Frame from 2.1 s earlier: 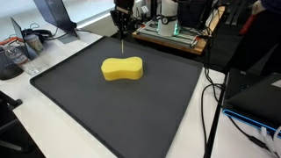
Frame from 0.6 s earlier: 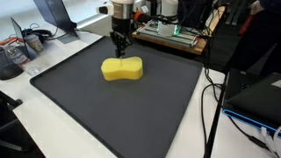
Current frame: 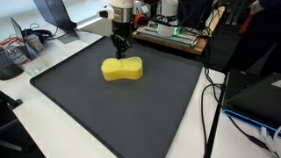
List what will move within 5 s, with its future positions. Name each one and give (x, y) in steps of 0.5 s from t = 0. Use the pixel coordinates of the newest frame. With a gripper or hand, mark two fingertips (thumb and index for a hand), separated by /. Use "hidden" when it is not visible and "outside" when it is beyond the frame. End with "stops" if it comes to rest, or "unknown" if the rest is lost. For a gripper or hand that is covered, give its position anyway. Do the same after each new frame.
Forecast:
thin wooden stick: (121, 63) (121, 64) (121, 65) (121, 66) (121, 67) stops
human hand on the left: outside outside outside (252, 4)/(249, 3) (250, 6)/(246, 4) (247, 6)/(243, 6) (246, 5)/(241, 6) (247, 3)/(241, 8) (246, 4)/(241, 9) (246, 4)/(240, 10) (247, 3)/(242, 7)
gripper: (120, 56)/(121, 57) (120, 57)/(121, 58) (120, 58)/(121, 59) (120, 59)/(121, 60) (120, 60)/(121, 61) stops

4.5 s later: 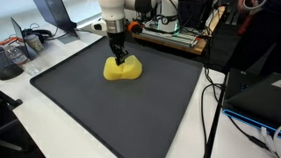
thin wooden stick: (122, 69) (122, 69) (122, 69) (121, 66) (120, 63) (119, 60) (118, 55) (115, 49) (119, 47) (124, 47) (127, 50)
human hand on the left: (246, 4)/(240, 10) (247, 3)/(242, 7) (248, 1)/(244, 4) outside outside outside outside outside outside outside outside
gripper: (120, 62)/(121, 64) (119, 62)/(121, 64) (119, 62)/(120, 63) (118, 59)/(119, 61) (117, 56)/(118, 57) (116, 53)/(117, 54) (115, 48)/(116, 49) (112, 41)/(113, 42) (117, 38)/(119, 40) (125, 37)/(127, 39) (130, 42)/(132, 44)

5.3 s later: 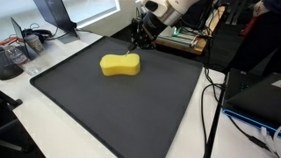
thin wooden stick: (127, 53) (129, 60) (129, 64) (122, 61) (117, 57) (112, 55) (107, 52) (104, 52) (103, 52) (104, 47) (106, 42)
gripper: (131, 46)/(133, 48) (134, 55)/(136, 57) (133, 59)/(135, 61) (121, 56)/(123, 58) (113, 51)/(115, 52) (107, 48)/(109, 49) (101, 46)/(102, 46) (97, 46)/(98, 47) (99, 45)/(99, 45) (100, 40)/(100, 40) (101, 35)/(101, 35)

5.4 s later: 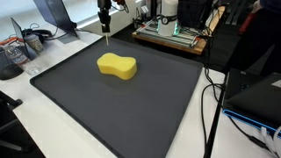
thin wooden stick: (107, 39) (113, 35) (119, 32) (130, 30) (141, 29) (152, 28) (154, 36) (144, 51) (131, 62) (112, 61) (99, 58)
human hand on the left: outside outside outside outside outside outside outside (270, 30)/(258, 30) (245, 29)/(229, 39) (212, 22)/(200, 31) (204, 16)/(192, 25)
human hand on the right: (254, 7)/(253, 13) (254, 7)/(253, 13) (254, 7)/(253, 13) (254, 8)/(253, 13) (254, 8)/(253, 14) (254, 9)/(253, 15) (253, 10)/(252, 16) (251, 11)/(251, 17) (250, 11)/(249, 18) (248, 12)/(248, 19) (247, 12)/(247, 19)
gripper: (106, 32)/(106, 32) (111, 26)/(110, 26) (118, 21)/(118, 21) (139, 18)/(141, 18) (144, 17)/(146, 17) (156, 14)/(159, 15) (157, 20)/(160, 22) (146, 41)/(149, 42) (131, 53)/(134, 54) (108, 54)/(110, 55) (88, 48)/(90, 49)

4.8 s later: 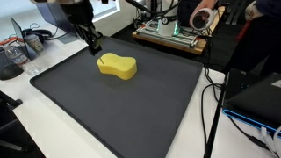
thin wooden stick: (101, 58) (97, 57) (92, 57) (84, 58) (77, 59) (70, 53) (65, 45) (73, 36) (90, 32) (103, 31) (114, 31)
human hand on the right: (247, 12)/(247, 19) (248, 12)/(247, 19) (248, 11)/(248, 18) (249, 11)/(248, 17) (250, 10)/(249, 16) (251, 8)/(251, 14) (254, 7)/(254, 13) (259, 5)/(258, 11) (262, 4)/(261, 9) stops
gripper: (94, 50)/(96, 52) (88, 48)/(90, 50) (86, 48)/(87, 49) (76, 50)/(77, 51) (71, 53)/(71, 54) (65, 46)/(64, 47) (59, 38)/(57, 38) (68, 29)/(67, 29) (84, 25)/(84, 25) (106, 23)/(106, 22) (109, 23)/(109, 23)

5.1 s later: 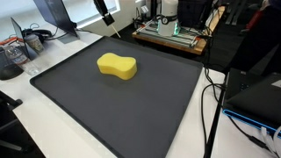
thin wooden stick: (116, 31) (119, 30) (124, 39) (125, 48) (122, 53) (119, 59) (121, 61) (122, 61) (120, 56) (122, 49) (127, 53)
gripper: (110, 23)/(110, 23) (112, 21)/(113, 21) (119, 30)/(120, 30) (121, 39)/(122, 39) (116, 46)/(117, 47) (116, 52)/(118, 52) (120, 54)/(121, 55) (120, 55)/(121, 56) (117, 48)/(119, 49) (119, 39)/(120, 40) (126, 44)/(128, 46)

